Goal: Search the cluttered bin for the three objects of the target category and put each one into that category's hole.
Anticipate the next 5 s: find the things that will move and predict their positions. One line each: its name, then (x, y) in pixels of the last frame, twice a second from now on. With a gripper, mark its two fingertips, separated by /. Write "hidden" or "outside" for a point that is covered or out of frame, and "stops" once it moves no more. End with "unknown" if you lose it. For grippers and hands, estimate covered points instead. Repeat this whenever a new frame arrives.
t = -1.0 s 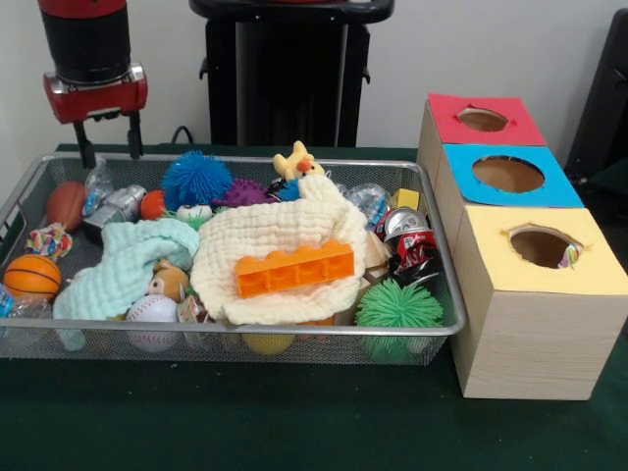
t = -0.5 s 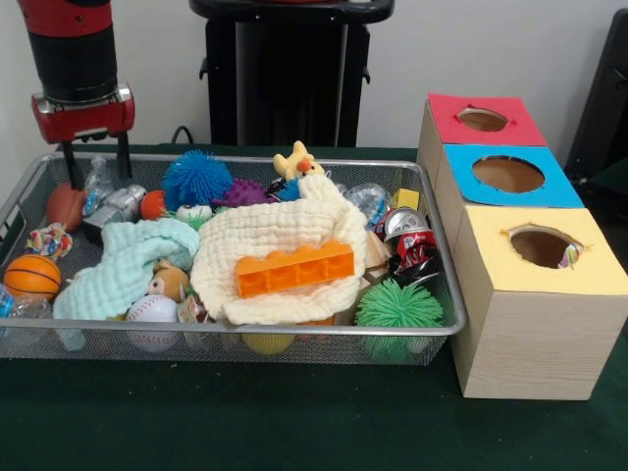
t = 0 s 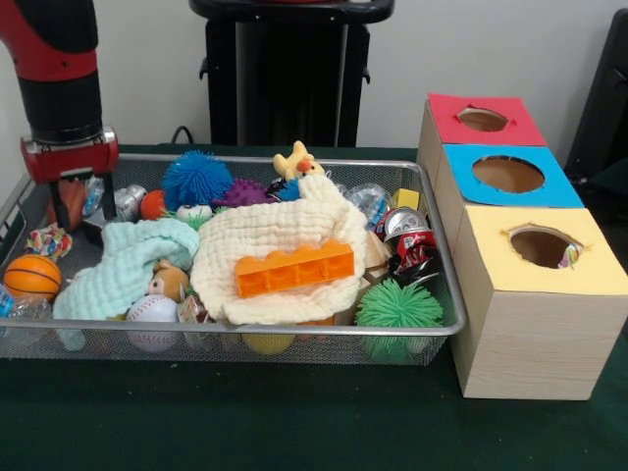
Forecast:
silver toy robot: (113, 214) (110, 209) (107, 211) (105, 210) (104, 210) (104, 210) (105, 213) (104, 214) (100, 218) stops
multicolored rope ball: (49, 242) (49, 248) (44, 249) (44, 246) (51, 247) (55, 249) (55, 250) (49, 249) (34, 243) stops
gripper: (101, 218)/(68, 225) (96, 240)/(63, 248) (86, 247)/(51, 255) (81, 239)/(46, 247) (47, 220)/(8, 225) (70, 231)/(34, 237) (105, 247)/(72, 255) (112, 254)/(80, 263) (85, 246)/(51, 253) (76, 244)/(41, 250) (83, 246)/(48, 253)

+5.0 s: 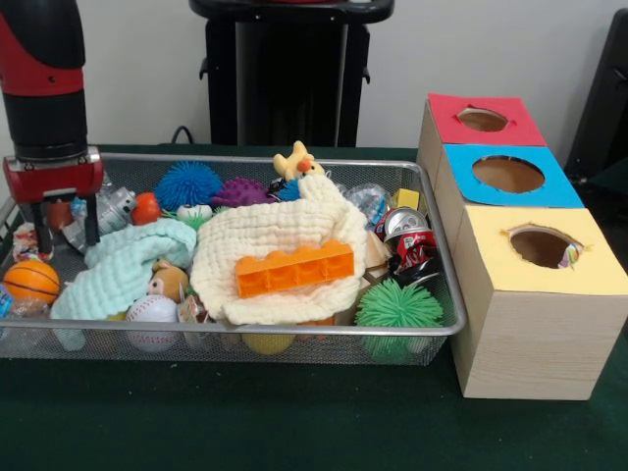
gripper: (83, 246)/(48, 253) (79, 251)/(43, 258) (98, 253)/(63, 262) (113, 252)/(78, 261) (101, 248)/(65, 256) (82, 241)/(45, 248) (55, 256)/(19, 261) (38, 279)/(3, 282) (37, 278)/(1, 280) (36, 262)/outside (44, 245)/(8, 248)

